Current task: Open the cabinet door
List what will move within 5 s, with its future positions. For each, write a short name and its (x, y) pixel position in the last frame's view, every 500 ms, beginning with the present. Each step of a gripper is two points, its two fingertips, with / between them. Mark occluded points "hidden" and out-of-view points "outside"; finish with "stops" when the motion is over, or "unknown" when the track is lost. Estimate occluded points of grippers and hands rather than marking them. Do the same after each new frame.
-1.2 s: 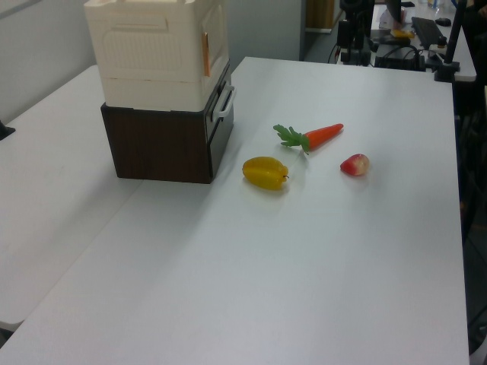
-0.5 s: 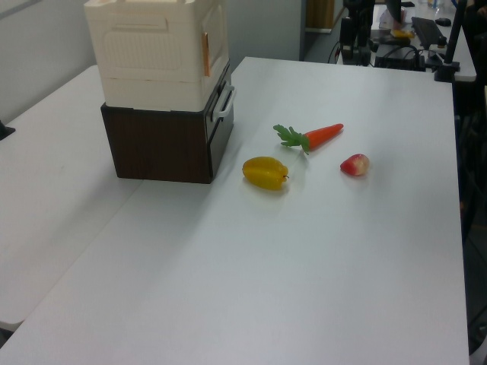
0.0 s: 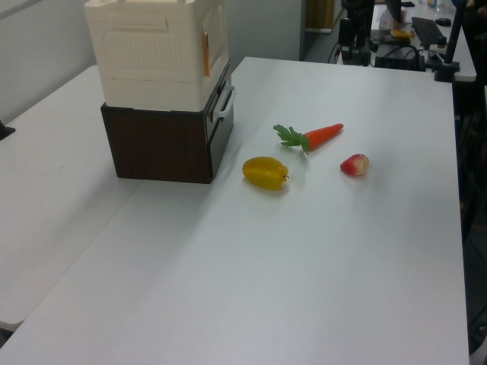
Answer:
gripper: (359, 48)/(347, 60) (362, 47)/(349, 59) (361, 47)/(348, 59) (356, 46)/(343, 58) (314, 45)/(304, 54) (268, 41)/(258, 52) (240, 41)/(230, 52) (224, 44)/(215, 53) (207, 47)/(203, 50) (206, 48)/(204, 49) (217, 48)/(215, 50)

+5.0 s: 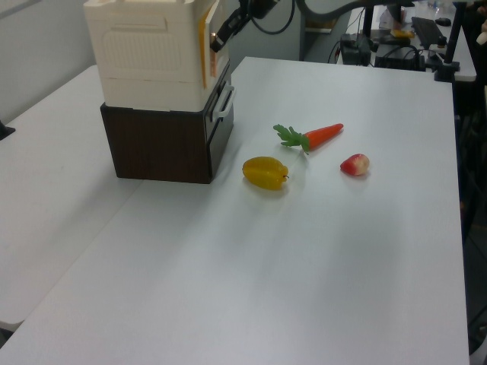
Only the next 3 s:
cream cabinet door with orange handle: (217, 40) (230, 40) (255, 35) (266, 30) (270, 26) stops
gripper: (216, 48)/(214, 50) (244, 48)/(242, 49) (310, 33)/(300, 39) (338, 35)/(323, 47) (351, 43)/(337, 55) (363, 51)/(349, 63) (371, 47)/(357, 58)

